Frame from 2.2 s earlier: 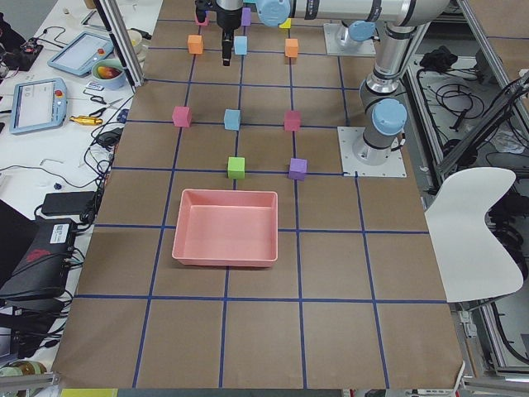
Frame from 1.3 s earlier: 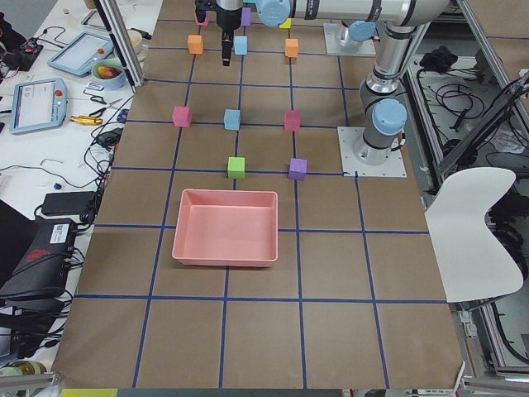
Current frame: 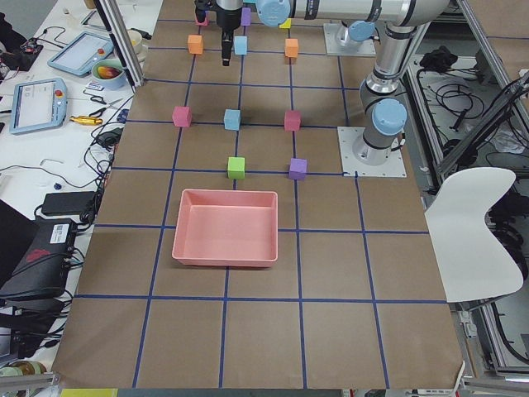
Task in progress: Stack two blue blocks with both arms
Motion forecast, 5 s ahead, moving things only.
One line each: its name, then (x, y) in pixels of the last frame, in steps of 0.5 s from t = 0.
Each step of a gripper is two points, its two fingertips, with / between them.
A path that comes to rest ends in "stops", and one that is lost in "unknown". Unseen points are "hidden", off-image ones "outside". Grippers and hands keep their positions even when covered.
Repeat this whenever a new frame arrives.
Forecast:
light blue block: (241, 45) (241, 45) (240, 45) (237, 42) (234, 40) (225, 45) (211, 57) (198, 69) (198, 73) (199, 77) (199, 79)
left gripper: outside outside (239, 44)/(240, 37) (236, 43)/(237, 36) (233, 42)/(234, 35) (224, 47)/(225, 41) (211, 59)/(211, 52) (197, 70)/(198, 64) (197, 74)/(198, 68) (198, 78)/(199, 72) (197, 81)/(198, 73)
right gripper: (226, 65)/(226, 56) (226, 65)/(226, 56) (226, 67)/(226, 58) (225, 72)/(226, 62) (225, 76)/(226, 67) (225, 87)/(226, 77) (226, 104)/(227, 94) (227, 121)/(228, 110) (228, 122)/(229, 112) (229, 123)/(230, 114) (225, 119)/(226, 110)

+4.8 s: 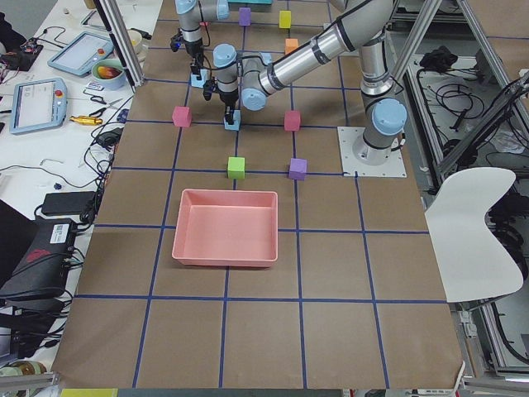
light blue block: (232, 119) (222, 109) (211, 94) (202, 76) (197, 65) stops
left gripper: (198, 80)/(199, 74) (195, 81)/(197, 72) (195, 73)/(196, 64) (196, 59)/(197, 51) (194, 49)/(195, 41) stops
right gripper: (230, 124)/(231, 115) (220, 113)/(221, 104) (210, 97)/(211, 89) (201, 79)/(202, 71) (195, 69)/(196, 61) stops

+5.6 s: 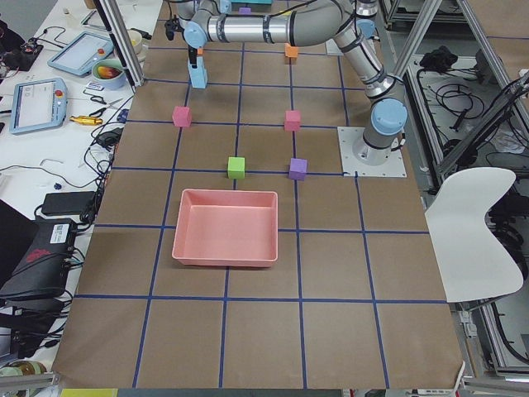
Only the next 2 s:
left gripper: (192, 45)/(193, 37) (212, 43)/(213, 35) outside outside outside
right gripper: (193, 68)/(194, 58) (208, 58)/(208, 49) (236, 55)/(236, 46) (244, 58)/(245, 49) (246, 62)/(246, 53)

